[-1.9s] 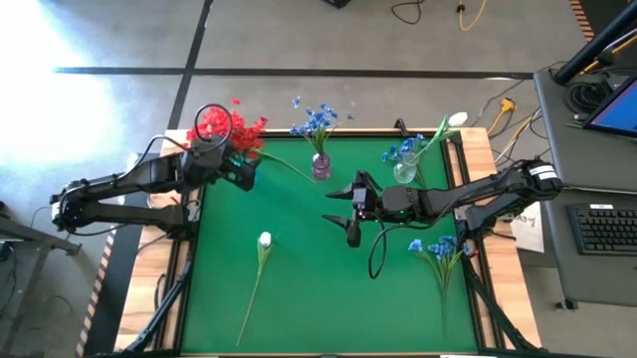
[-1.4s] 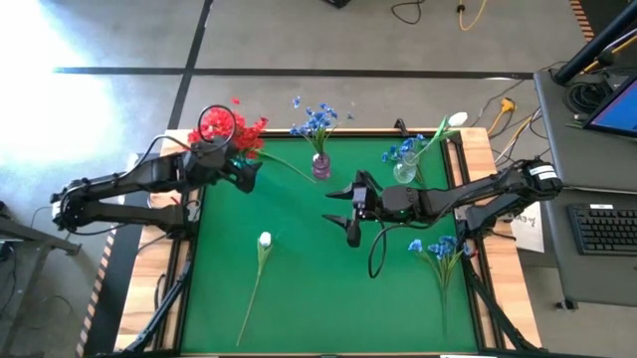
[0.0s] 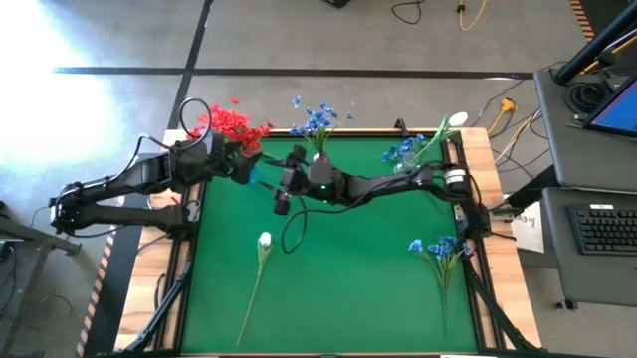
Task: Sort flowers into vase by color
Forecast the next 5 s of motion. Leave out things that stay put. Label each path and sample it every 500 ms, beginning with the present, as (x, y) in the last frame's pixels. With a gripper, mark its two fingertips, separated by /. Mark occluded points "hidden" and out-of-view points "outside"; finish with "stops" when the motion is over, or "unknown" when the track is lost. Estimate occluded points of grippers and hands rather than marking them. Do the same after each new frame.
robot's left gripper: (243, 143)/(261, 153) (245, 145)/(262, 160) (247, 151)/(255, 179) (246, 168)/(248, 196) (248, 176)/(248, 205) (248, 180)/(247, 208) (253, 179)/(251, 208) (258, 175)/(257, 204) (262, 176)/(259, 205) (257, 174)/(254, 203) (247, 172)/(247, 200)
robot's right gripper: (259, 180)/(265, 163) (242, 180)/(247, 164) (248, 183)/(253, 167) (259, 184)/(261, 167) (255, 170)/(257, 153) (248, 168)/(250, 149) (247, 169)/(247, 152) (246, 166)/(247, 149) (246, 162)/(247, 150) (247, 155)/(248, 153) (249, 151)/(249, 150)

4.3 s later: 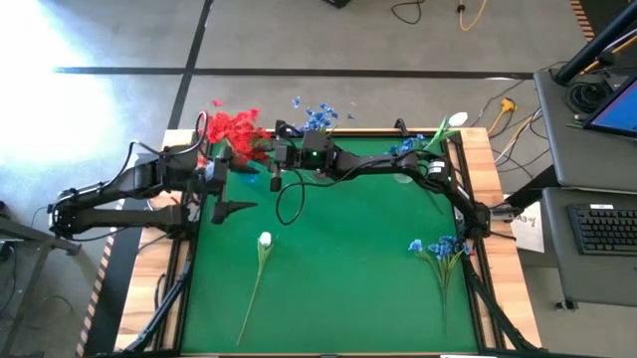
red flower bunch: (246, 143) (242, 142) (241, 141) (241, 144) (240, 142) (240, 142) (242, 139) (244, 137) (258, 137) (279, 149) (285, 158)
red flower bunch: (232, 134) (230, 134) (225, 134) (208, 134) stops
blue glass vase: (249, 174) (248, 174) (243, 172) (226, 172) (226, 171) (224, 169) (225, 170) stops
robot's left gripper: (258, 175)/(256, 204) (253, 174)/(251, 203) (240, 167)/(241, 197) (231, 157)/(234, 188) (231, 154)/(234, 184) (229, 152)/(233, 181) (221, 136)/(229, 163) (217, 131)/(226, 159) (220, 131)/(226, 162) (259, 144)/(255, 175) (280, 148)/(278, 174)
robot's right gripper: (247, 156)/(248, 152) (247, 155)/(248, 153) (250, 148)/(250, 147) (250, 148)/(250, 147) (249, 146)/(249, 144) (248, 146)/(248, 144) (248, 144)/(248, 142) (250, 140)/(250, 139) (265, 144)/(265, 142) (286, 160)/(286, 158) (297, 176)/(298, 162)

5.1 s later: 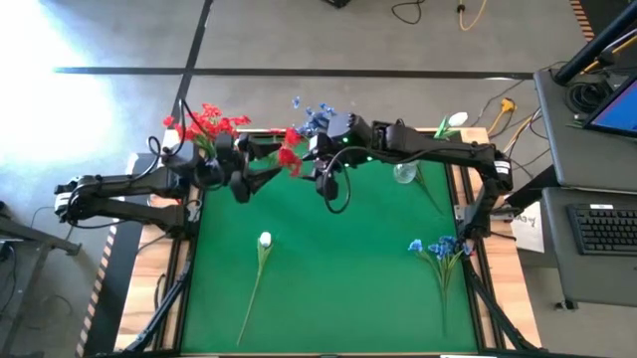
red flower bunch: (286, 159) (269, 155) (270, 158) (270, 161) (272, 168) (271, 183) (270, 192) (271, 191) (285, 193) (312, 191) (323, 191)
robot's left gripper: (281, 146)/(280, 169) (276, 143)/(274, 165) (288, 149)/(284, 171) (290, 162)/(280, 188) (277, 177)/(254, 208) (266, 175)/(243, 211) (261, 182)/(236, 219) (247, 172)/(227, 213) (252, 169)/(234, 205) (271, 183)/(261, 214) (289, 192)/(277, 222)
robot's right gripper: (303, 177)/(304, 161) (298, 191)/(301, 174) (276, 186)/(281, 170) (276, 181)/(276, 181) (279, 190)/(279, 190) (278, 200)/(278, 200) (276, 201)/(276, 201) (277, 197)/(277, 197) (309, 196)/(309, 196) (326, 198)/(326, 198) (320, 200)/(320, 200)

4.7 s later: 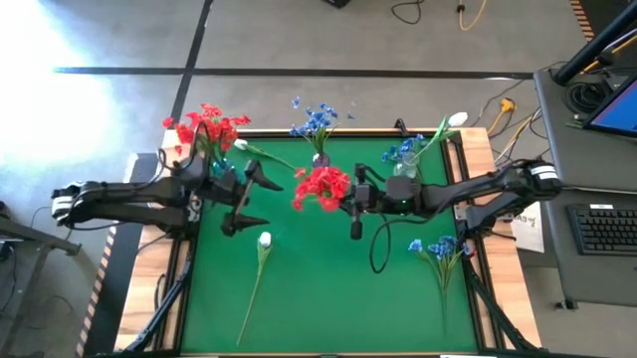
red flower bunch: (323, 191) (323, 190) (323, 189) (323, 189) (323, 189) (305, 176) (285, 161) (233, 140) (206, 131) (200, 125) (196, 121)
robot's left gripper: (281, 190)/(269, 221) (299, 191)/(289, 222) (318, 187)/(314, 217) (340, 180)/(338, 210) (340, 186)/(339, 201) (339, 193)/(339, 194) (306, 170)/(306, 170) (246, 145)/(246, 145) (218, 133)/(218, 133) (203, 131)/(203, 131) (197, 126)/(197, 126)
robot's right gripper: (324, 199)/(324, 199) (320, 200)/(320, 200) (320, 200)/(320, 200) (320, 200)/(320, 200) (320, 200)/(320, 200) (320, 203)/(320, 195) (325, 204)/(326, 188) (324, 202)/(326, 185) (324, 199)/(326, 183) stops

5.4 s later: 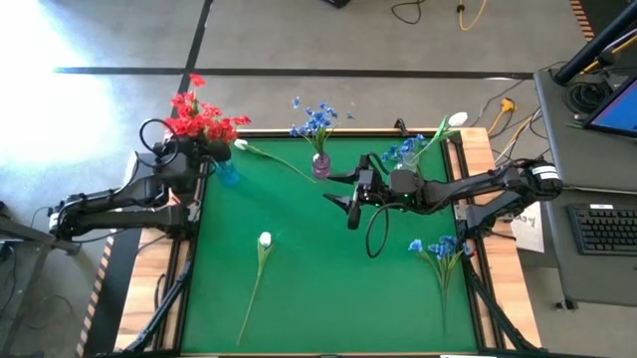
red flower bunch: (196, 118) (196, 117) (198, 118) (199, 117) (202, 121) (204, 126) (207, 129) (207, 130) (209, 130) (211, 130) (214, 133)
robot's left gripper: (199, 125)/(200, 125) (199, 123)/(199, 123) (202, 124)/(202, 124) (201, 121)/(201, 121) (205, 127)/(205, 127) (206, 131)/(206, 131) (209, 135)/(209, 135) (210, 137)/(210, 137) (212, 138)/(212, 138) (212, 138)/(215, 138) (214, 140)/(228, 141)

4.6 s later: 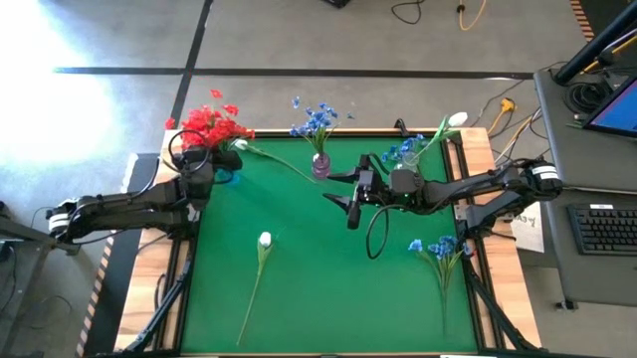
red flower bunch: (211, 130) (215, 134) (218, 137) (217, 138) (218, 143) (218, 147) (217, 149) stops
robot's left gripper: (212, 138)/(217, 138) (215, 141)/(230, 142) (216, 144)/(233, 146) (217, 148)/(233, 150) (221, 154)/(236, 156) (215, 158)/(230, 160) (218, 163)/(233, 166) (216, 171)/(230, 174) (213, 172)/(228, 175) (211, 185)/(225, 190) (218, 201)/(229, 209)

